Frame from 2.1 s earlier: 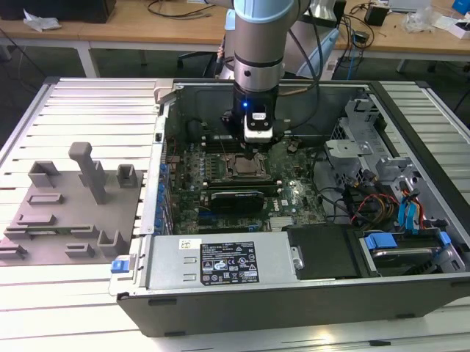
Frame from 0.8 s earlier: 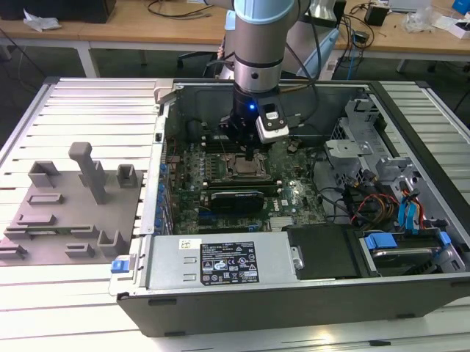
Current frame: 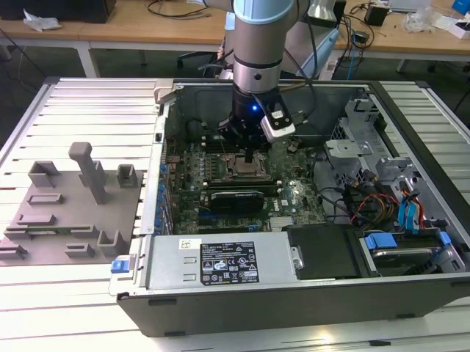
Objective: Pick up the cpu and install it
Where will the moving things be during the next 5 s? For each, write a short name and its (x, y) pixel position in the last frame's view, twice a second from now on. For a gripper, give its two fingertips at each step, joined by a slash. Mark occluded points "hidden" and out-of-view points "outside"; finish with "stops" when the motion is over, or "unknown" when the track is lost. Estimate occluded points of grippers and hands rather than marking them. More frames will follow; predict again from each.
gripper: (249, 161)/(249, 161) (245, 162)/(245, 162) (238, 164)/(238, 164) (235, 166)/(235, 166) (233, 166)/(233, 166) (231, 167)/(231, 167) (231, 167)/(231, 167) (232, 165)/(231, 165) (233, 161)/(232, 161) (244, 161)/(244, 161) (251, 159)/(250, 159)

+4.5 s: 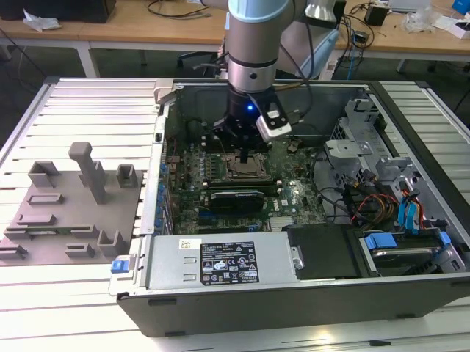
gripper: (244, 161)/(244, 161) (251, 159)/(250, 159) (251, 154)/(251, 154) (252, 152)/(251, 152) (252, 152)/(251, 152) (252, 152)/(251, 152) (252, 151)/(252, 151) stops

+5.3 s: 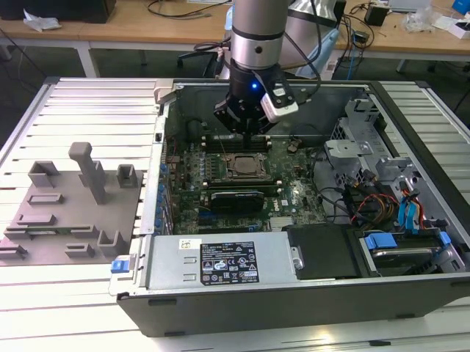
gripper: (248, 148)/(248, 148) (239, 148)/(239, 148) (230, 148)/(230, 148) (220, 148)/(220, 148) (215, 148)/(215, 148) (215, 148)/(215, 148) (215, 149)/(214, 149) (212, 146)/(212, 146) (211, 142)/(210, 142) stops

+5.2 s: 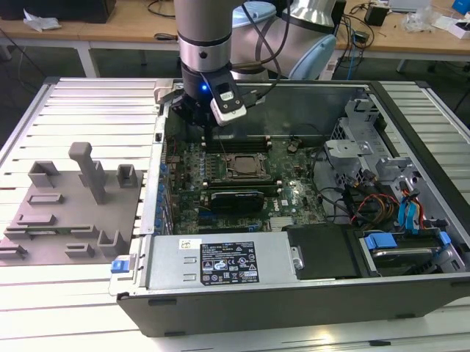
thin metal socket lever: (222, 145) (222, 145) (222, 145) (224, 145) (232, 146) (242, 147) stops
gripper: (210, 139)/(209, 139) (209, 136)/(209, 136) (209, 135)/(209, 135) (218, 135)/(218, 135) (228, 136)/(227, 136) (235, 137)/(234, 137) (237, 137)/(236, 137) (241, 140)/(240, 140) (241, 143)/(240, 143) stops

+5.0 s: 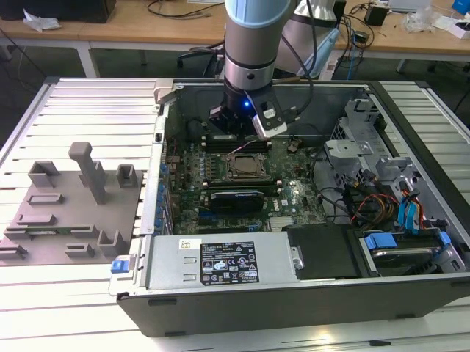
gripper: (241, 144)/(240, 144) (240, 145)/(240, 145) (240, 145)/(240, 145) (240, 147)/(240, 147) (240, 146)/(240, 146) (241, 147)/(241, 147) (244, 147)/(243, 147) (244, 146)/(244, 146) (249, 147)/(249, 147) stops

